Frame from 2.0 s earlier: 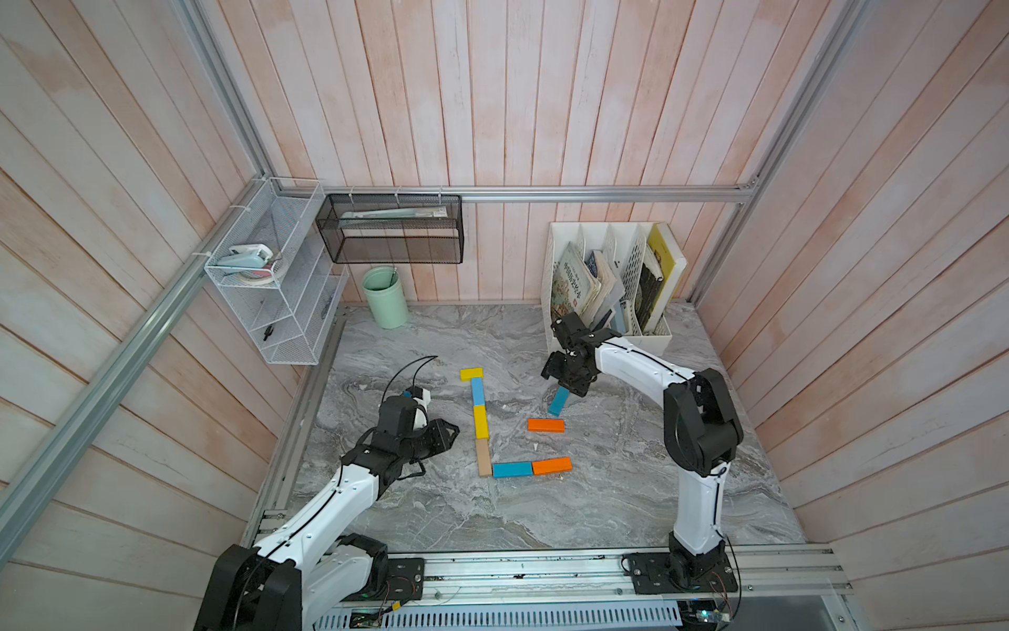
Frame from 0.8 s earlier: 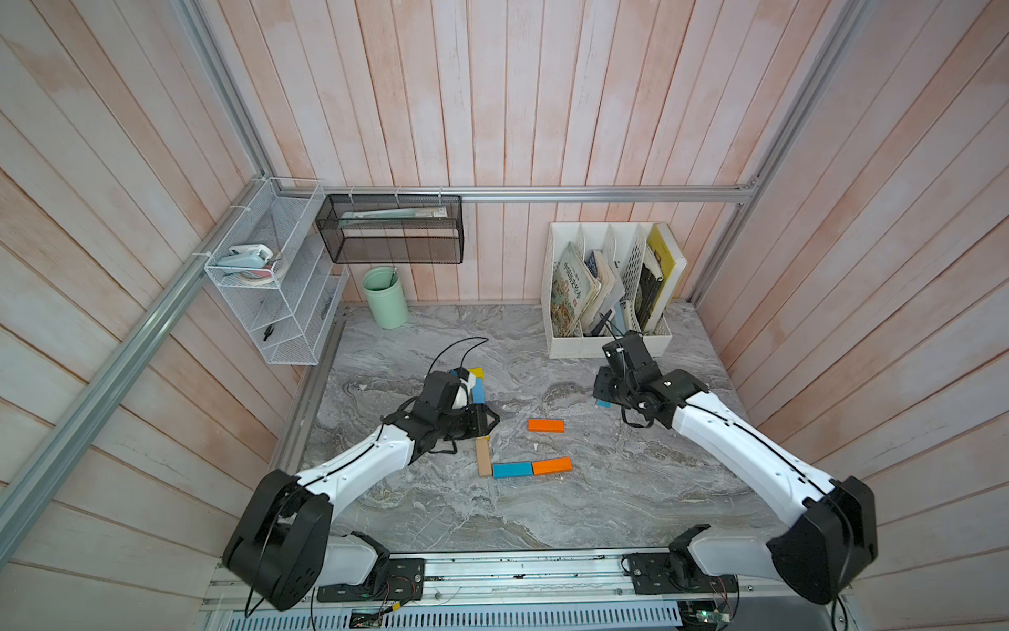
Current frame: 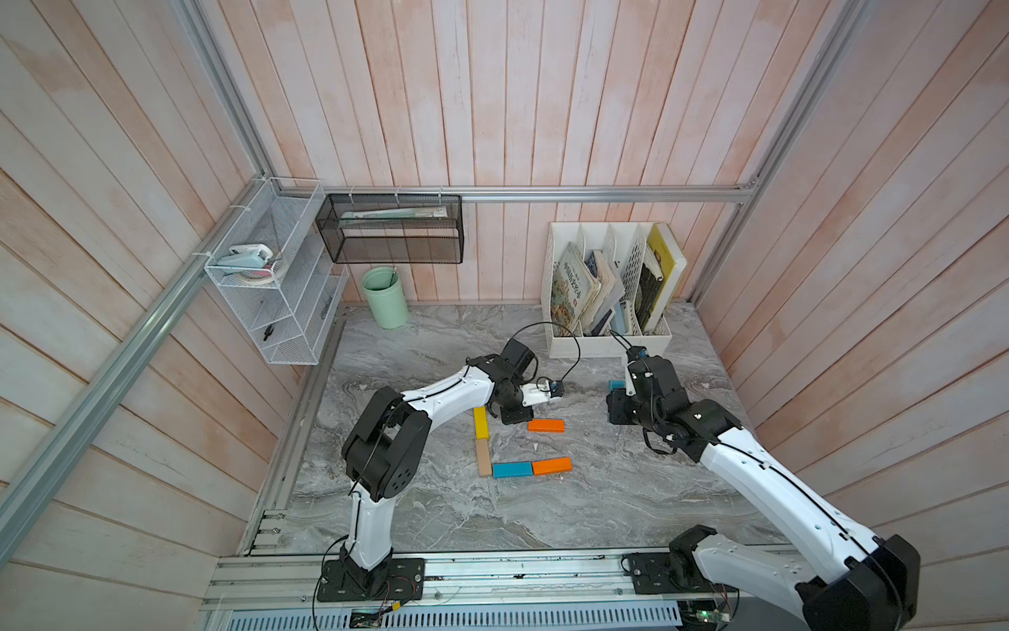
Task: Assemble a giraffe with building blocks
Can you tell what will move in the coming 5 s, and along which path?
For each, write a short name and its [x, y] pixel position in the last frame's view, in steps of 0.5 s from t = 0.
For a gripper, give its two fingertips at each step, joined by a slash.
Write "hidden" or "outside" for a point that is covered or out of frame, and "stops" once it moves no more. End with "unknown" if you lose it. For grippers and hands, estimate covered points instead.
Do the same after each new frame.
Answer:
blue block: [616, 401] [628, 404] [632, 406] [635, 407] [633, 409] [631, 411] [588, 482] [577, 499] stops
orange block: [545, 424] [545, 424] [545, 424] [545, 424] [544, 419] [543, 413] [486, 491] [473, 511] stops
robot's left gripper: [527, 404]/[530, 420] [551, 403]/[547, 416] [552, 410]/[547, 429] [554, 418]/[550, 436] [551, 420]/[549, 433] [544, 416]/[545, 426] [538, 425]/[546, 436] [484, 478]/[496, 484] [479, 496]/[491, 500] [466, 507]/[478, 508] [468, 506]/[480, 508]
robot's right gripper: [609, 398]/[621, 399] [626, 399]/[637, 401] [633, 399]/[644, 400] [630, 403]/[641, 405] [627, 406]/[639, 407] [626, 408]/[638, 409] [577, 458]/[586, 454] [586, 495]/[596, 492] [582, 517]/[593, 513] [580, 515]/[591, 511] [575, 507]/[585, 502]

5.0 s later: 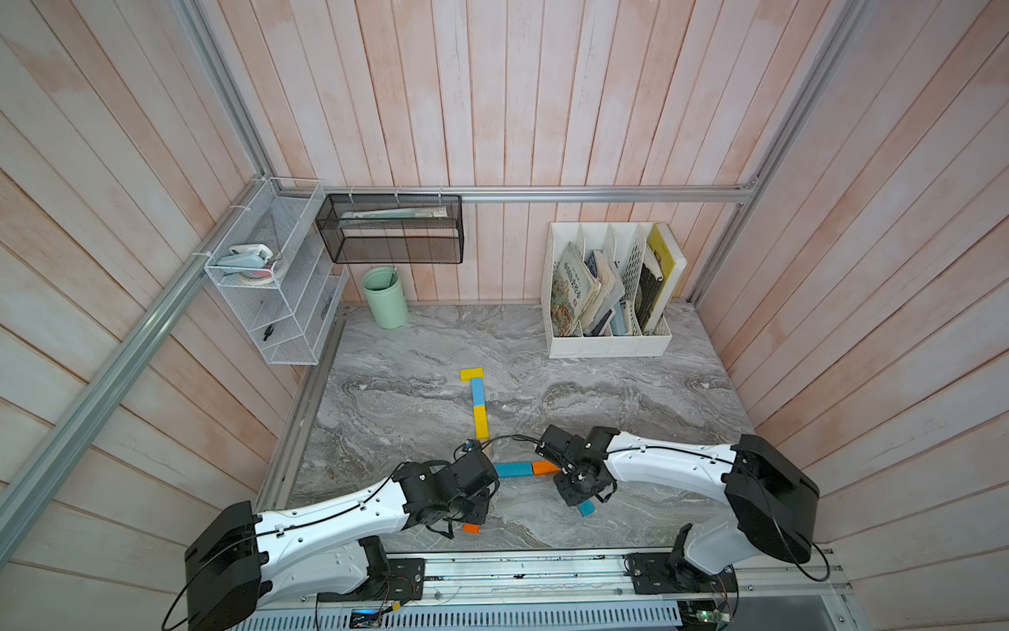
robot's right gripper: [575, 507]/[585, 502] [567, 499]/[577, 494] [569, 500]/[582, 492] [570, 496]/[582, 490] [571, 496]/[581, 490] [571, 492]/[581, 487] [569, 484]/[583, 476] [576, 464]/[592, 458] [582, 469]/[598, 463] stops

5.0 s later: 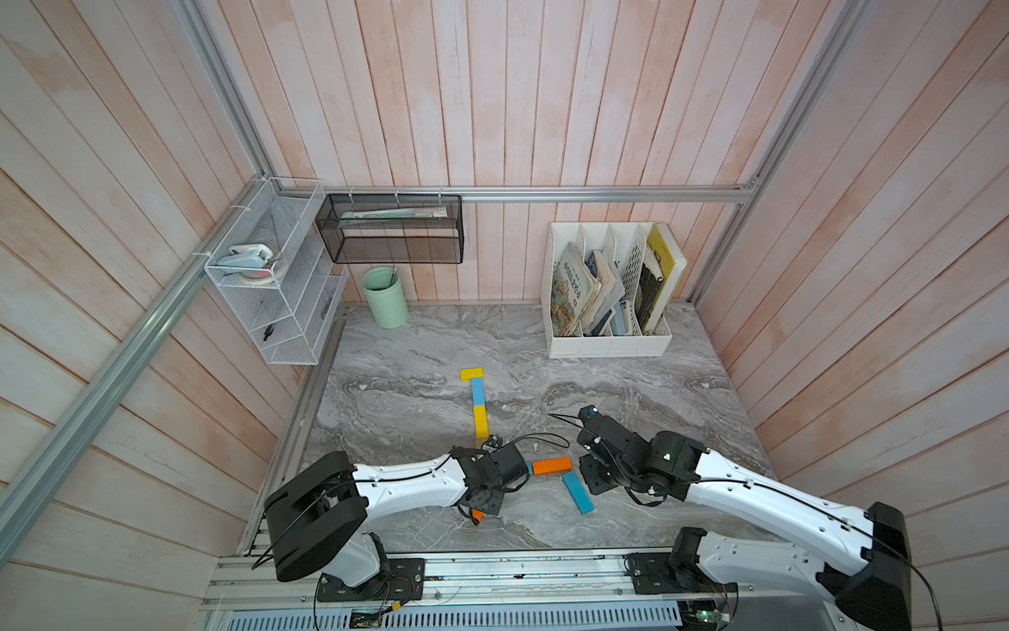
robot's left gripper: [476, 495]/[487, 499] [472, 492]/[490, 498] [460, 480]/[500, 493] [451, 486]/[467, 489] [441, 496]/[453, 498] [448, 492]/[461, 493] [454, 486]/[467, 488] [457, 484]/[471, 487] [457, 484]/[472, 487] [429, 412]/[472, 411] [389, 397]/[434, 402]
robot's right gripper: [582, 469]/[598, 463] [582, 469]/[597, 463] [580, 467]/[596, 461] [580, 457]/[596, 452] [577, 460]/[593, 456] [578, 463]/[593, 458] [578, 464]/[594, 459] [579, 466]/[594, 461] [579, 466]/[595, 461] [580, 418]/[623, 413] [623, 394]/[671, 395]

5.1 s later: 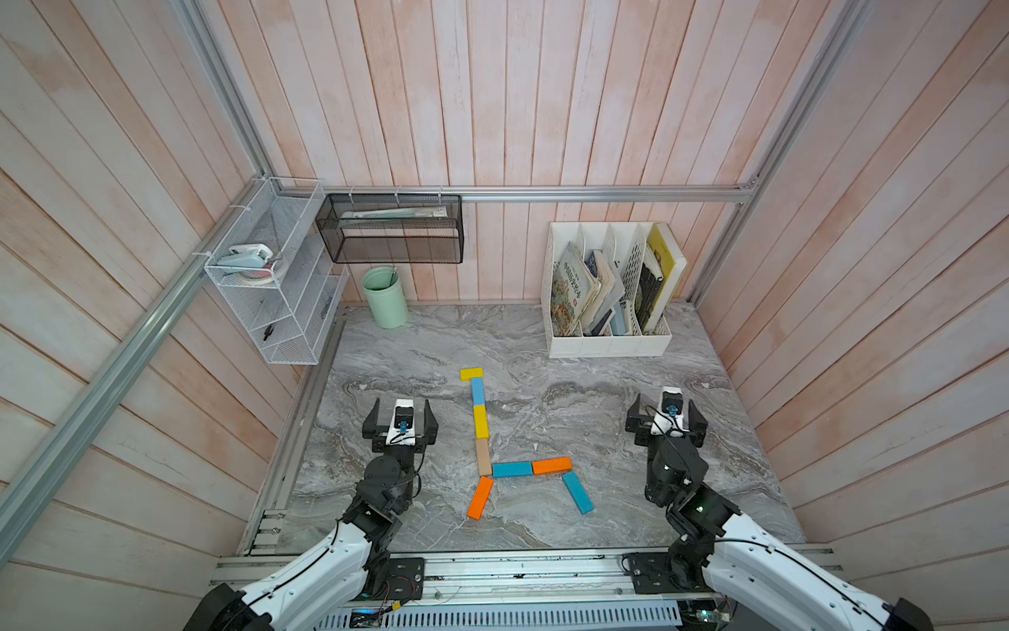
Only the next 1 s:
robot's left gripper: [380, 400]/[425, 402] [368, 397]/[409, 395] [362, 382]/[401, 376]
robot's right gripper: [640, 395]/[687, 401] [662, 402]/[705, 416] [658, 386]/[699, 397]

